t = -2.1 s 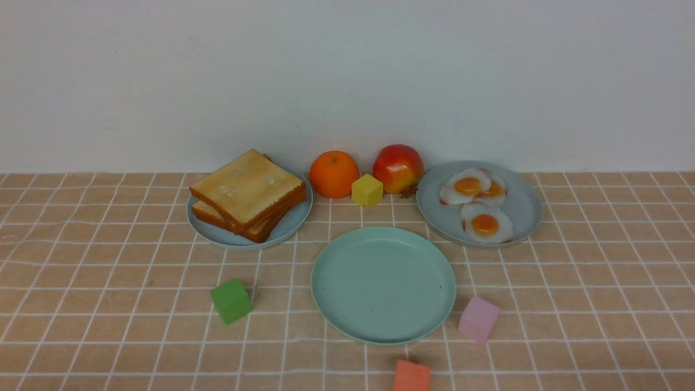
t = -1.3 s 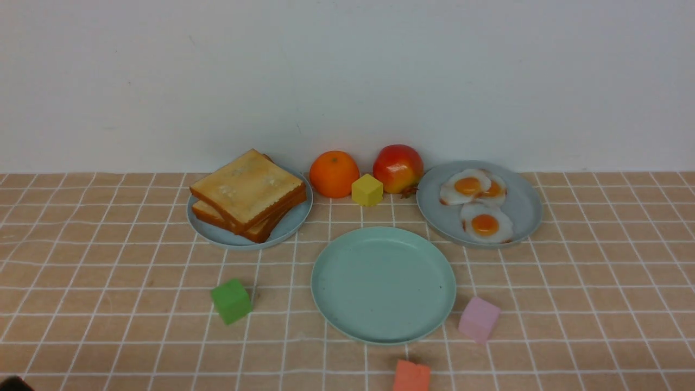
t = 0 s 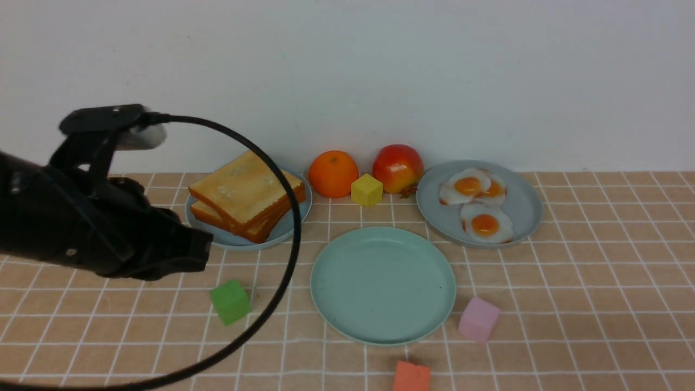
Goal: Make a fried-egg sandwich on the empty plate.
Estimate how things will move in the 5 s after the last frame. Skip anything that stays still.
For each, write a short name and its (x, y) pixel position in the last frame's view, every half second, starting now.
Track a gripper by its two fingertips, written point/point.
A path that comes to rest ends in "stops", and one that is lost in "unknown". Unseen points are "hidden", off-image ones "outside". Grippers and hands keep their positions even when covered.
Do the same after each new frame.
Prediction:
toast slice: (248, 189) (248, 189) (248, 189) (248, 189) (248, 188) (266, 159) (380, 270) (383, 281) (386, 289) stops
robot's left gripper: (200, 259)/(200, 259) (267, 198)/(267, 198) (250, 178)/(270, 199) (255, 194)/(280, 218) (261, 201)/(275, 214) (270, 158)/(281, 167) (393, 279)/(402, 294) (398, 284)/(407, 305) (363, 182)/(383, 197) (204, 231)/(204, 231) (184, 252)/(184, 252)
robot's right gripper: outside outside outside outside outside outside outside outside (607, 275)/(639, 270) (516, 197)/(542, 203) (476, 172)/(498, 178)

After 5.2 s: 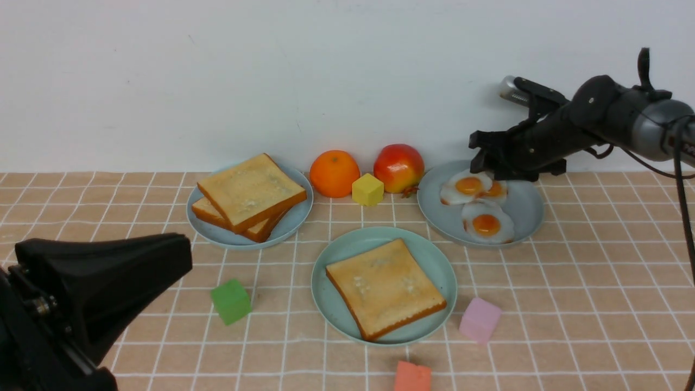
fried egg: (465, 187) (465, 187) (465, 187) (464, 188) (457, 191) (454, 191) (453, 192) (452, 192) (448, 191) stops
robot's right gripper: (474, 166)/(495, 172) (473, 167)/(495, 173) (472, 170)/(494, 175) (476, 171)/(489, 174) (477, 174)/(481, 175) (480, 169)/(481, 169) (470, 187)/(490, 198) (460, 182)/(481, 197) (459, 184)/(474, 194) (468, 185)/(468, 185) (446, 178)/(452, 174)

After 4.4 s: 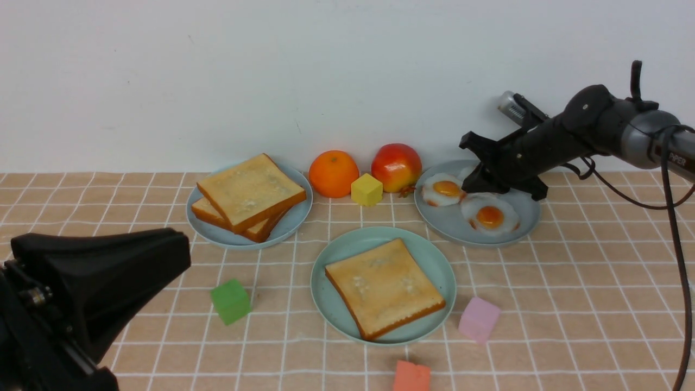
fried egg: (444, 190) (446, 192) (447, 194) (447, 194) (447, 193) (447, 193) (445, 197) (447, 198) (458, 182) (442, 188) (394, 249)
robot's left gripper: (177, 246)/(184, 250) (176, 244)/(182, 248) (173, 241)/(181, 247) (170, 244)/(179, 250) (170, 244)/(179, 251) (170, 244)/(180, 251) (168, 248)/(178, 255) (167, 248)/(178, 256) (163, 243)/(176, 252) (160, 238)/(173, 248) (160, 238)/(173, 248)
robot's right gripper: (467, 187)/(468, 187) (456, 169)/(459, 168) (439, 203)/(460, 172) (447, 179)/(482, 173) (434, 169)/(467, 169) (435, 178)/(467, 178) (443, 182)/(465, 182) (454, 178)/(459, 178) (472, 147)/(477, 147) (416, 171)/(420, 171) (373, 232)/(377, 232)

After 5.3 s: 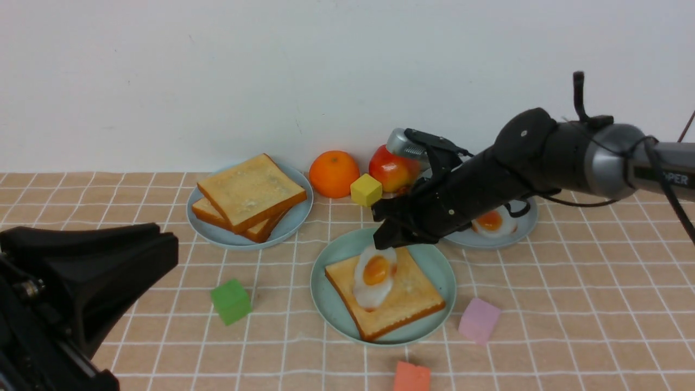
toast slice: (251, 192) (251, 192) (251, 192) (251, 192) (298, 209) (345, 226) (392, 242) (391, 261) (390, 280) (389, 288) (388, 289)
robot's left gripper: (159, 239)/(173, 249) (173, 260)/(187, 269) (284, 258)/(284, 258) (253, 192)/(257, 196) (237, 203)/(256, 225) (248, 205)/(252, 209) (383, 271)/(386, 277) (382, 291)/(385, 297) (383, 301)/(391, 317) (385, 278)/(400, 302) (310, 206)/(310, 206)
robot's right gripper: (377, 241)/(382, 241) (407, 242)/(438, 240) (630, 210)/(630, 210) outside outside outside outside outside outside outside outside

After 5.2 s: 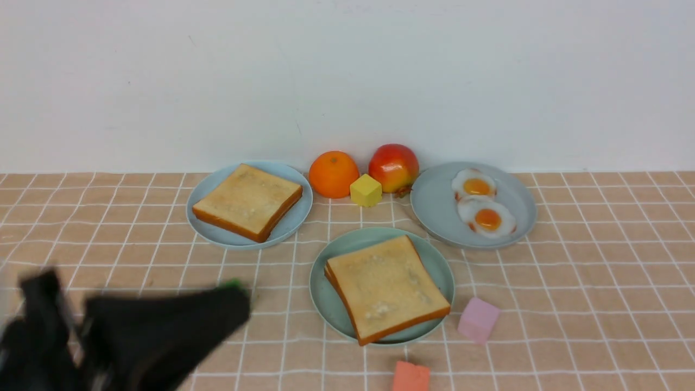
robot's left gripper: (245, 301)/(245, 301) (217, 384)/(217, 385) outside outside outside outside (13, 368)/(13, 368) outside stops

